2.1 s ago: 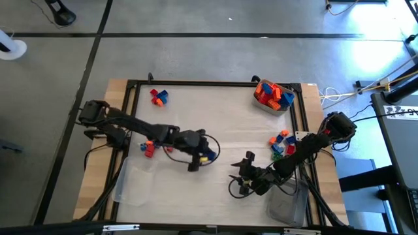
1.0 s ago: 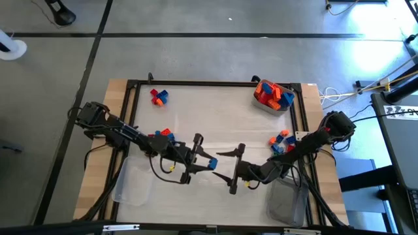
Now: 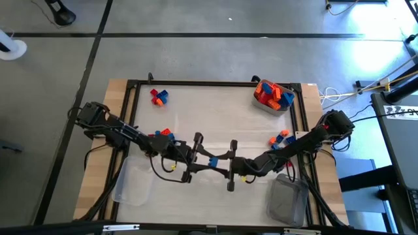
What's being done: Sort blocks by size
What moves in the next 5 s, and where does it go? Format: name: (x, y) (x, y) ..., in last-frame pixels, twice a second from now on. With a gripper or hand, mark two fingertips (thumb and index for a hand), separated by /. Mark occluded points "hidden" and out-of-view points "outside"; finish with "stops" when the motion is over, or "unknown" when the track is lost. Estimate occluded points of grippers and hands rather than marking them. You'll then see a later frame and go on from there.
blue block: (213, 162) (225, 141) (237, 119) (250, 93) (257, 75) hidden hidden hidden hidden hidden (283, 104)
robot's left gripper: (216, 160)/(213, 168) (213, 150)/(210, 162) (208, 149)/(207, 160) (213, 155)/(213, 165) stops
robot's right gripper: (208, 165)/(209, 158) (212, 156)/(214, 149) (233, 127)/(237, 121) (247, 94)/(252, 89) (268, 76)/(273, 73) (279, 85)/(285, 81) (278, 87)/(283, 85) (281, 92)/(287, 90) (281, 96)/(286, 94) stops

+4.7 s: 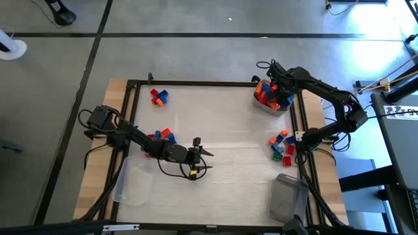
hand on the right: outside outside outside (103, 41)/(104, 49) (147, 38)/(147, 45) (203, 33)/(201, 39) (270, 25)/(268, 32) (333, 15)/(330, 22) (357, 7)/(352, 12) outside outside
robot's left gripper: (214, 157)/(213, 167) (214, 157)/(213, 167) (214, 157)/(213, 167) (214, 157)/(213, 167) (214, 157)/(213, 167) (211, 149)/(211, 159) (187, 137)/(189, 146) (174, 136)/(177, 145) (170, 144)/(171, 153) stops
robot's right gripper: (281, 97)/(286, 95) (280, 101)/(286, 98) (279, 102)/(287, 99) (280, 97)/(288, 93) (278, 93)/(287, 89) (248, 95)/(254, 89) (234, 132)/(238, 123) (236, 158)/(236, 148) stops

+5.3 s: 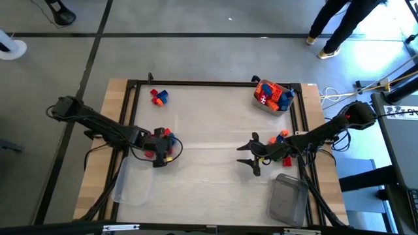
small red block: (169, 150) (173, 150) (167, 155) (154, 164) (144, 171) (140, 173) hidden hidden hidden hidden (140, 179)
robot's left gripper: (171, 147)/(171, 153) (173, 149)/(173, 153) (178, 149)/(179, 153) (162, 164)/(163, 168) (145, 171)/(146, 175) (139, 174)/(140, 178) (140, 171)/(142, 175) (139, 170)/(143, 177) (149, 160)/(153, 168) (177, 147)/(179, 156) (181, 137)/(185, 145)

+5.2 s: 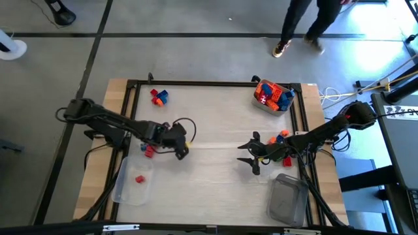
hand on the left: outside outside (221, 46)/(225, 52) (151, 55)/(156, 59) (96, 95)/(101, 99) (48, 142)/(46, 149) (31, 208)/(26, 218) outside outside outside outside
robot's left gripper: (181, 138)/(186, 145) (179, 139)/(184, 146) (178, 140)/(183, 147) (178, 140)/(183, 147) (177, 142)/(182, 149) (175, 131)/(180, 138) (177, 134)/(178, 143) (178, 136)/(179, 143) (178, 138)/(179, 143) (181, 145)/(181, 148) (176, 154)/(176, 158)

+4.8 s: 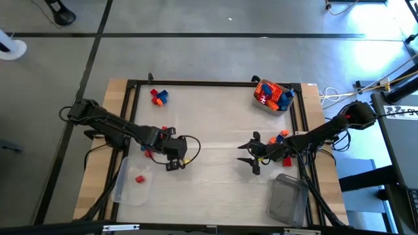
robot's left gripper: (180, 149)/(180, 153) (163, 166)/(164, 170) (144, 167)/(145, 172) (142, 166)/(143, 170) (141, 164)/(143, 169) (141, 163)/(145, 172) (154, 146)/(159, 153) (163, 131)/(169, 137) (168, 129)/(174, 134) stops

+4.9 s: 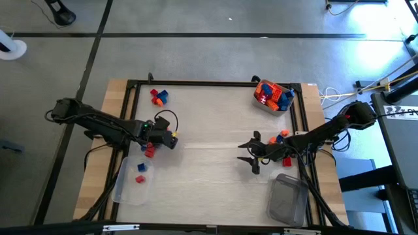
small blue block: hidden hidden (170, 134) (174, 136) (176, 141) (161, 154) (147, 167) (139, 174) stops
robot's left gripper: (168, 130)/(174, 134) (168, 132)/(174, 136) (168, 133)/(174, 138) (172, 135)/(175, 137) (180, 139)/(181, 142) (163, 157)/(165, 161) (146, 172)/(147, 176) (140, 173)/(140, 177) (140, 174)/(141, 178) (139, 171)/(140, 175) (135, 171)/(139, 178)

